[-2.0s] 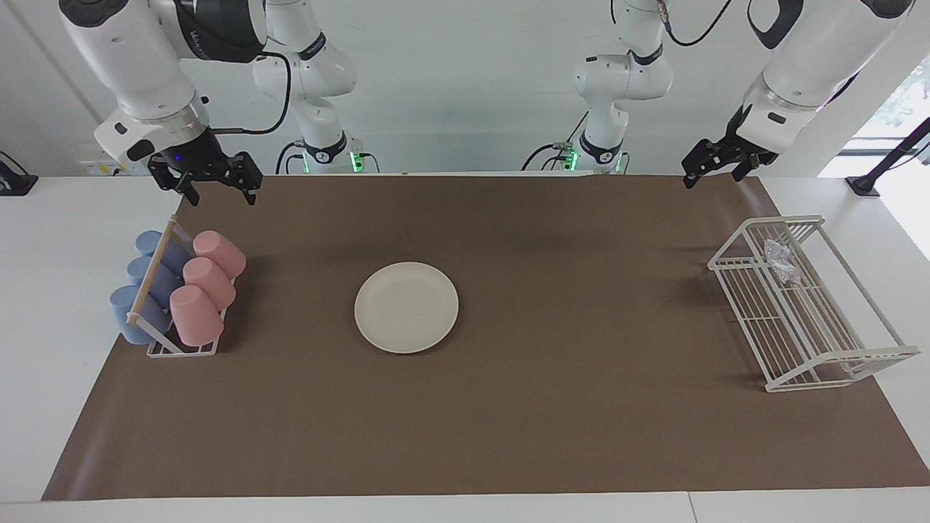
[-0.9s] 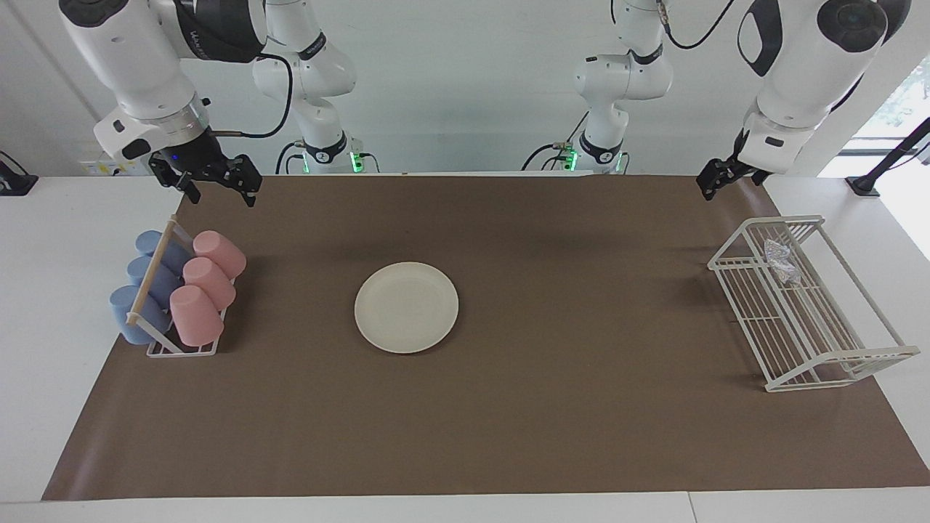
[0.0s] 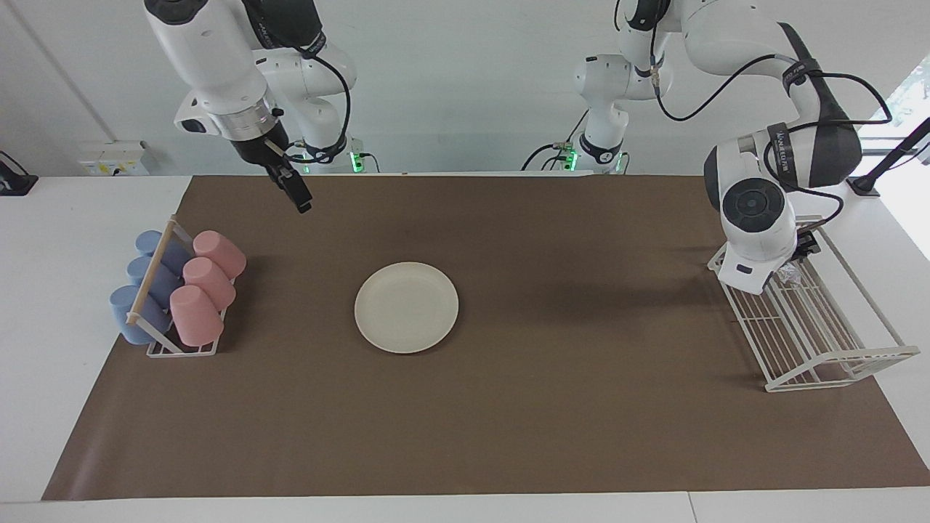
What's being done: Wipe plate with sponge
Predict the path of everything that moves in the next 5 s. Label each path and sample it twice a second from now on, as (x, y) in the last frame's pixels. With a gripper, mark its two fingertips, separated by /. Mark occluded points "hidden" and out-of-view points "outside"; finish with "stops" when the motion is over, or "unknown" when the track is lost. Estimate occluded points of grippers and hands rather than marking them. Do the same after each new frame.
silver mesh sponge: (782, 261) (782, 261) (769, 255) (727, 232) (666, 205) (603, 199) (573, 191) (562, 187) (563, 186) (563, 187) (545, 201)
robot's left gripper: (748, 273)/(798, 256) (765, 265)/(783, 258) (775, 259)/(777, 258) (726, 224)/(728, 223) (679, 197)/(680, 197) (616, 188)/(616, 189) (587, 182)/(587, 183) (578, 180)/(578, 181) (578, 177)/(578, 179) (578, 176)/(578, 177) (579, 170)/(579, 180)
robot's right gripper: (280, 180)/(306, 209) (363, 161)/(373, 196) (409, 164)/(413, 197) (476, 155)/(477, 189) (499, 164)/(500, 197) (517, 166)/(517, 199) (565, 173)/(570, 201) (554, 170)/(559, 198) (557, 177)/(561, 195) (564, 184)/(564, 188) (556, 191)/(556, 194)

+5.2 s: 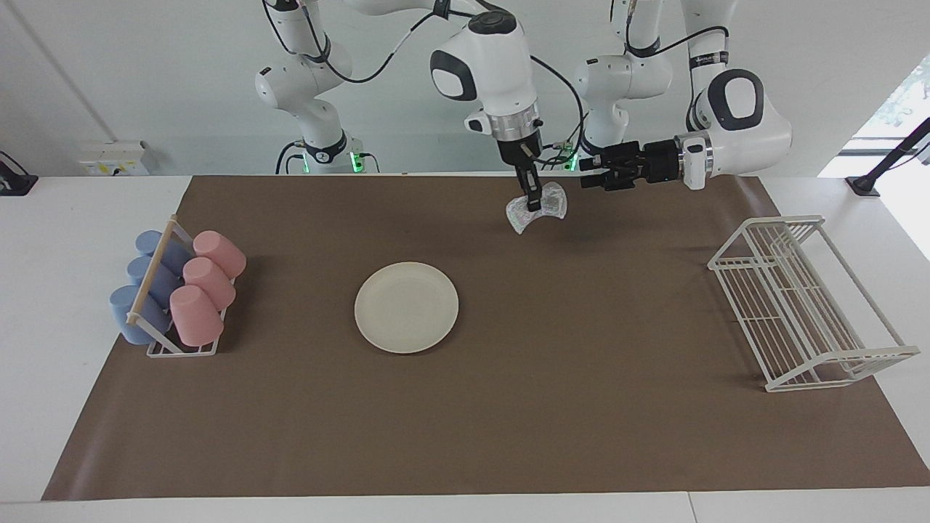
silver mesh sponge: (536, 208) (468, 259) (446, 280) (420, 292) (389, 303) (392, 302) (410, 294) (393, 300) (397, 299) (426, 289) (458, 267)
robot's left gripper: (581, 167)/(582, 183) (592, 176)/(606, 192) (618, 197)/(645, 205) stops
robot's right gripper: (534, 208)/(535, 211) (458, 267)/(459, 270) (444, 281)/(446, 283) (415, 293)/(417, 296) (386, 305)/(388, 307) (388, 304)/(390, 306) (424, 289)/(425, 291) (375, 308)/(377, 310) (402, 298)/(404, 301) (425, 288)/(427, 290) (455, 268)/(457, 271)

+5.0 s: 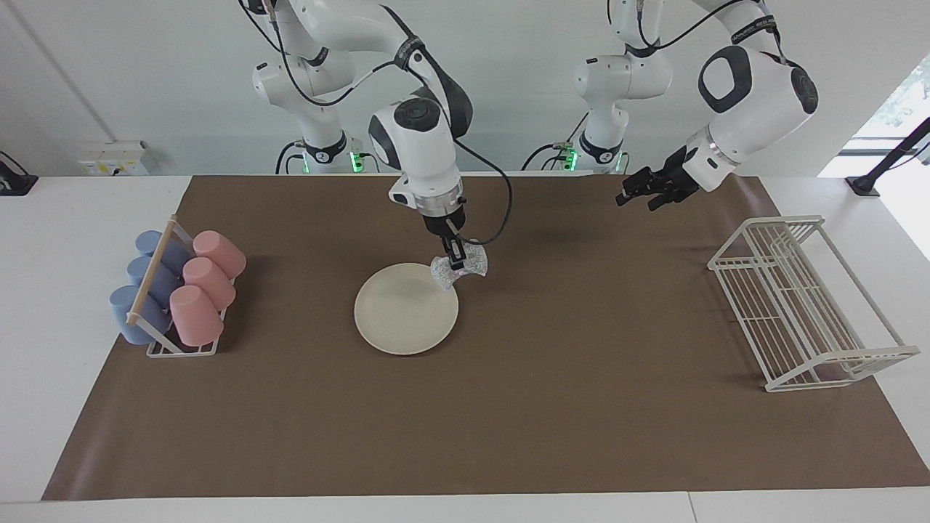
silver mesh sponge: (459, 266) (493, 211) (499, 183) (501, 182) (501, 182) (501, 182) (501, 182) (506, 183) (525, 191) (558, 206) (607, 209)
robot's left gripper: (620, 202)/(650, 207) (602, 198)/(624, 202) (585, 187)/(594, 194) (557, 188)/(560, 194) (524, 184)/(531, 191) (525, 170)/(532, 181) (520, 176)/(522, 179) (522, 176)/(523, 177) (539, 185)/(540, 185) (577, 203)/(578, 203) (611, 208)/(613, 207)
robot's right gripper: (456, 266)/(458, 269) (491, 214)/(492, 217) (497, 183)/(498, 186) (499, 182)/(500, 185) (499, 182)/(500, 185) (499, 182)/(500, 185) (499, 182)/(500, 185) (497, 180)/(499, 185) (441, 175)/(459, 202) (335, 216)/(371, 235) (263, 218)/(308, 225)

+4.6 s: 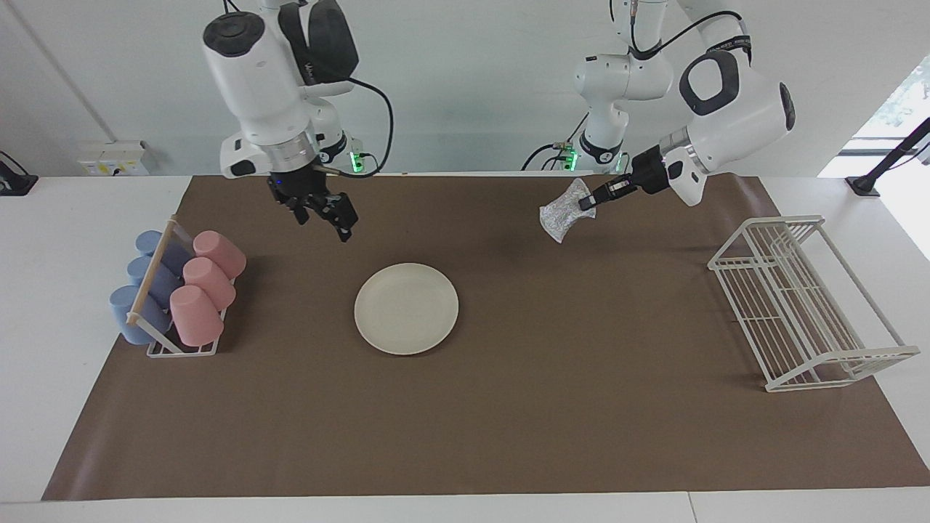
silver mesh sponge: (567, 209) (619, 209) (674, 206) (738, 231) (795, 258) (800, 276) (795, 278) (790, 279) stops
robot's left gripper: (583, 206)/(584, 206) (625, 206)/(626, 206) (678, 195)/(680, 194) (742, 205)/(744, 204) (784, 244)/(787, 243) (789, 266)/(791, 265) (784, 272)/(793, 267) (765, 283)/(806, 255) (753, 280)/(793, 249) (746, 249)/(782, 220) (709, 194)/(749, 178)
robot's right gripper: (304, 223)/(343, 239) (260, 212)/(306, 218) (231, 208)/(281, 208) (190, 210)/(242, 208) (198, 210)/(250, 208) stops

